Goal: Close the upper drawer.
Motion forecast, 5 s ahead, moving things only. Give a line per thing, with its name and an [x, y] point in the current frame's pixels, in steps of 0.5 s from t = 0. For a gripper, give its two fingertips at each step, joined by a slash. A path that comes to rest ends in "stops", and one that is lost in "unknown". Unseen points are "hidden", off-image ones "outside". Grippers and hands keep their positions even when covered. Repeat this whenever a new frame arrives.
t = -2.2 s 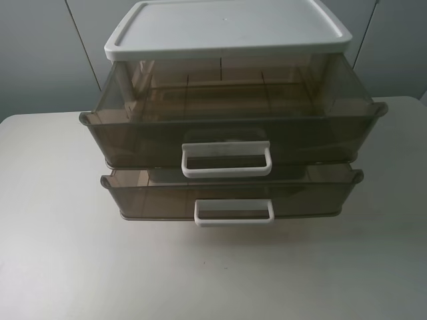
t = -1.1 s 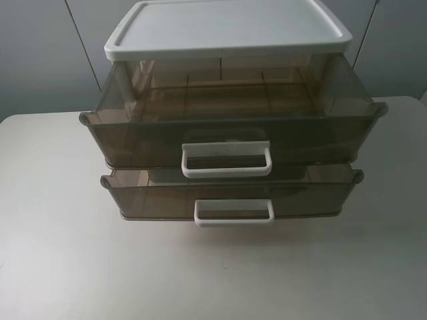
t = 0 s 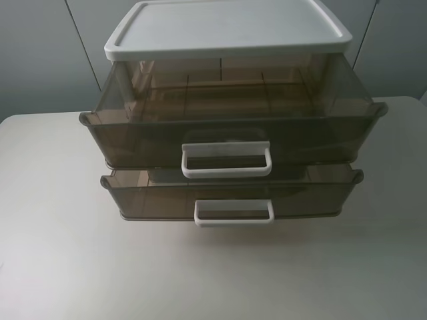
translucent brown drawer with white handle: [230, 115] [230, 115] [230, 115] [230, 115] [230, 115] [230, 111] [229, 104] [229, 97] [229, 93] stops
black robot gripper: outside outside [416, 143]/[394, 221] [363, 156]/[368, 244] [322, 160]/[319, 193] [314, 155]/[313, 160] [297, 136]/[297, 140] [281, 116]/[281, 119] [262, 98]/[262, 102] [241, 82]/[241, 85] [220, 65]/[221, 69]

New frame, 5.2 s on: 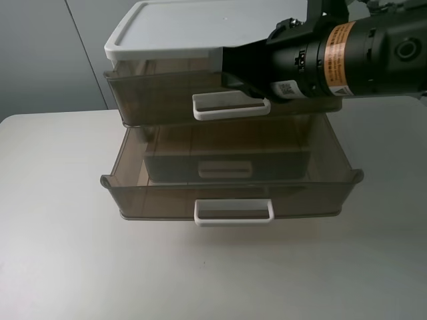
black robot gripper: [211, 59]/[213, 63] [175, 79]/[177, 82] [137, 99]/[139, 103] [117, 108]/[119, 111] [137, 87]/[138, 90] [140, 77]/[141, 80] [183, 87]/[185, 91] outside outside outside outside

